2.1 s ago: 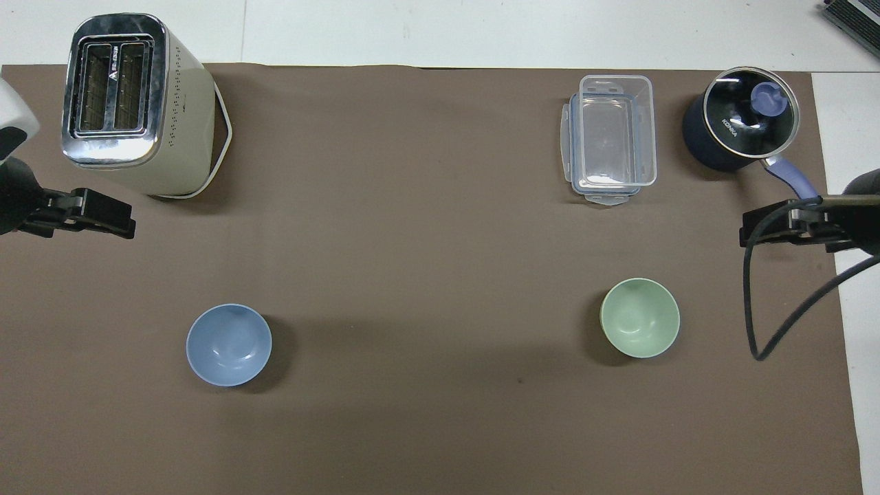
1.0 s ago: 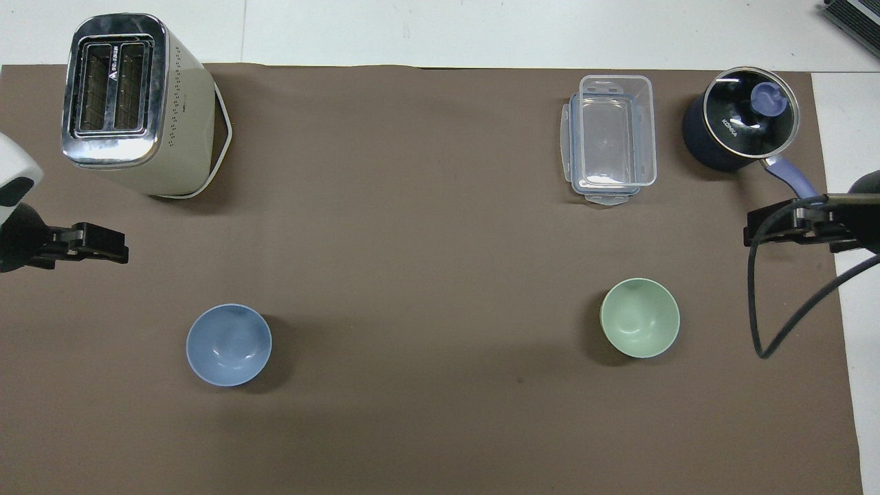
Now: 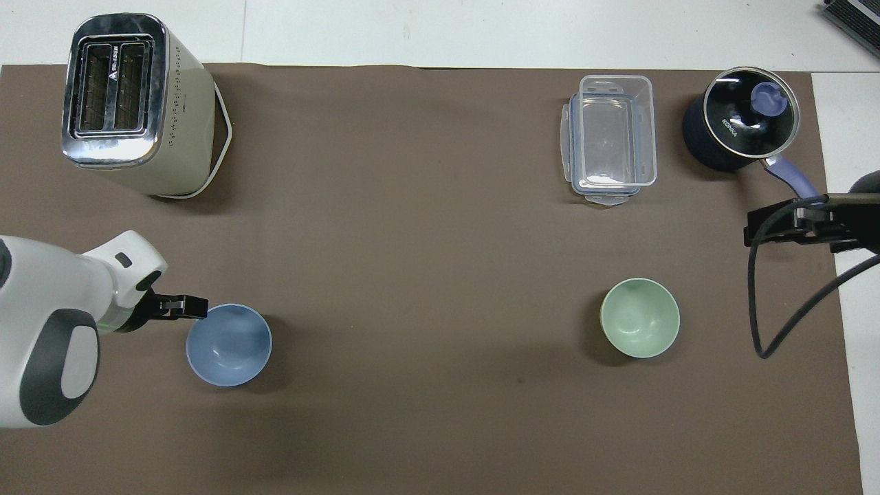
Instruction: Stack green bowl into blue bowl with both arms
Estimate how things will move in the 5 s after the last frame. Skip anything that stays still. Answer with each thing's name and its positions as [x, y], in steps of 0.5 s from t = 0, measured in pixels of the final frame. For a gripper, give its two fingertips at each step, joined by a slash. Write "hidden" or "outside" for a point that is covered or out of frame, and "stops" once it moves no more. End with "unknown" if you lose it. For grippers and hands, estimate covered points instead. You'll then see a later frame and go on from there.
blue bowl: [228, 345] [229, 342] [233, 328] [239, 312] [329, 312] [407, 332] stops
robot's left gripper: [198, 310]/[142, 312] [219, 329]/[174, 329] [198, 325]/[195, 325] [196, 307]/[193, 307] [295, 308]/[292, 308] [376, 327]/[373, 327] [375, 297]/[335, 301] [285, 244]/[231, 251] [176, 238]/[107, 241] [148, 236]/[72, 235] [147, 236]/[72, 235]
robot's right gripper: [832, 242]/[751, 236] [832, 242]/[751, 236] [832, 242]/[751, 236] [834, 242]/[753, 236] [835, 242]/[753, 236] [835, 242]/[754, 236] [836, 242]/[755, 236] [837, 242]/[756, 236] [827, 246]/[750, 239] [771, 269]/[704, 263] [723, 303]/[667, 298]

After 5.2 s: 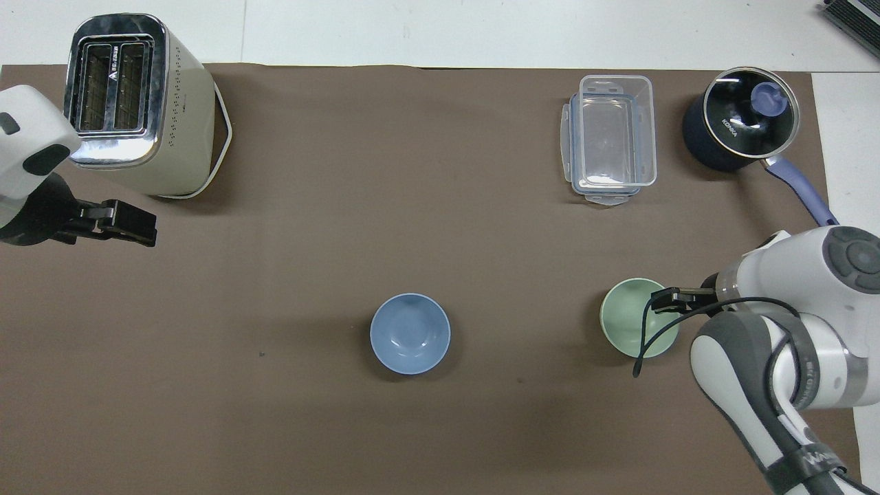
green bowl: [639, 318] [639, 318] [639, 318] [633, 317] [586, 317] [476, 321] [421, 332] [410, 333] stops
robot's right gripper: [712, 311]/[659, 307] [704, 322]/[655, 320] [689, 322]/[658, 321] [673, 320]/[671, 320] [636, 314]/[634, 314] [515, 321]/[512, 321] [455, 335]/[453, 335] [450, 332]/[446, 332] [478, 323]/[433, 320] [606, 287]/[547, 284] [724, 229]/[656, 217]

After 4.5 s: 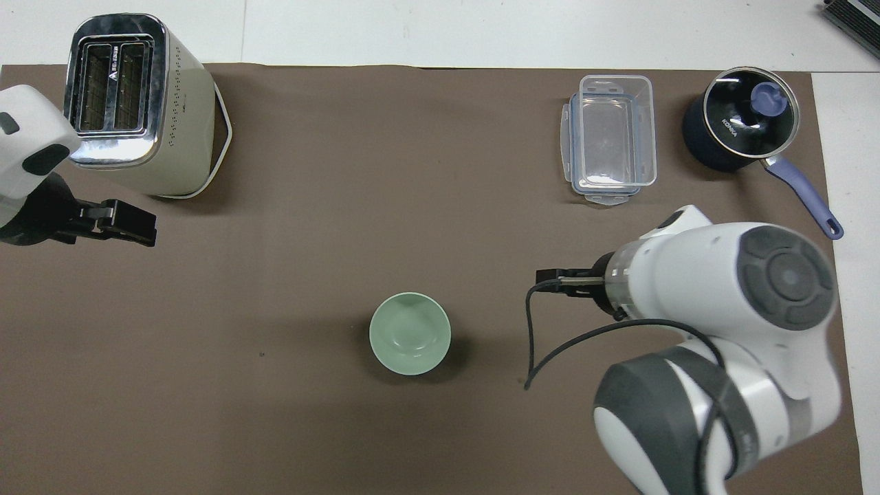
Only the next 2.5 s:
robot's right gripper: [606, 287]/[547, 284] [724, 229]/[655, 217] [802, 189]/[725, 175] [843, 212]/[760, 199] [836, 211]/[756, 202] [826, 214]/[747, 205]

